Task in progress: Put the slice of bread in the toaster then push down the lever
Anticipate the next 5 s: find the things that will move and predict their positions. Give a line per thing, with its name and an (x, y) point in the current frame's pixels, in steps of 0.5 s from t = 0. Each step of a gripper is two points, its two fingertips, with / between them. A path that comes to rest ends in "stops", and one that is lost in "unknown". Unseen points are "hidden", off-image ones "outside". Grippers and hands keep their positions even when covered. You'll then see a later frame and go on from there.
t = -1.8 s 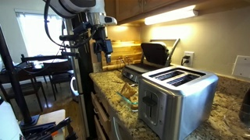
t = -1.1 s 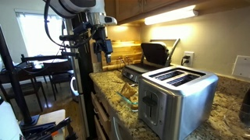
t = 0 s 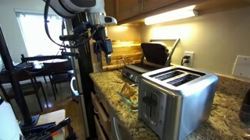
gripper: (109, 62)/(101, 61) (109, 62)/(101, 61) (109, 62)/(101, 61) (112, 63)/(103, 62) (114, 66)/(106, 64) (116, 68)/(108, 66) (118, 71)/(110, 69) (120, 74)/(112, 71) (122, 77)/(115, 74) (126, 79)/(119, 76) (129, 81)/(121, 78)

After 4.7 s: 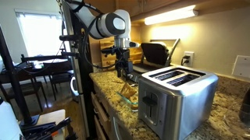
gripper: (128, 80)/(120, 77) (129, 82)/(121, 79) (130, 83)/(122, 79) (129, 84)/(121, 81) (129, 84)/(122, 81) (130, 85)/(122, 82) (131, 86)/(123, 83) (131, 86)/(125, 83) (130, 86)/(128, 85) (130, 86)/(129, 85) (130, 84)/(129, 83)

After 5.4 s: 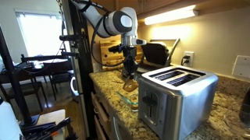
slice of bread: (130, 85) (130, 81) (130, 76) (131, 73) (135, 72) (138, 71) (139, 67) (141, 65) (143, 63) (145, 61) (147, 58)
gripper: (132, 79)/(130, 78) (131, 75)/(130, 75) (130, 70)/(129, 69) (131, 66)/(130, 66) (136, 65)/(134, 65) (138, 64)/(137, 63) (140, 60)/(138, 60) (140, 57)/(139, 57) (143, 56)/(141, 56) (145, 54)/(144, 53) (147, 50)/(145, 50)

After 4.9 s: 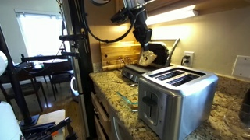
slice of bread: (147, 58) (149, 57) (151, 55) (152, 54) (153, 54) (153, 55) (154, 56) (156, 60) (157, 61) (158, 60) (159, 59)
gripper: (147, 51)/(145, 50) (149, 50)/(147, 50) (150, 48)/(149, 47) (152, 46)/(151, 46) (150, 45)/(149, 44) (153, 46)/(151, 46) (154, 47)/(152, 46) (155, 51)/(154, 51) (156, 53)/(155, 52) (158, 51)/(156, 50) (159, 50)/(157, 50)

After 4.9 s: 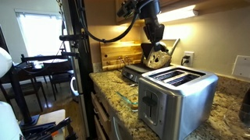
slice of bread: (158, 59) (161, 58) (163, 60) (165, 59) (167, 58) (167, 58) (167, 59) (168, 60) (168, 60) (169, 77) (169, 77)
gripper: (158, 51)/(156, 50) (161, 49)/(159, 49) (162, 52)/(161, 51) (167, 50)/(165, 49) (168, 49)/(165, 48) (167, 49)/(165, 49) (168, 50)/(165, 50) (168, 51)/(166, 50) (169, 51)/(166, 50) stops

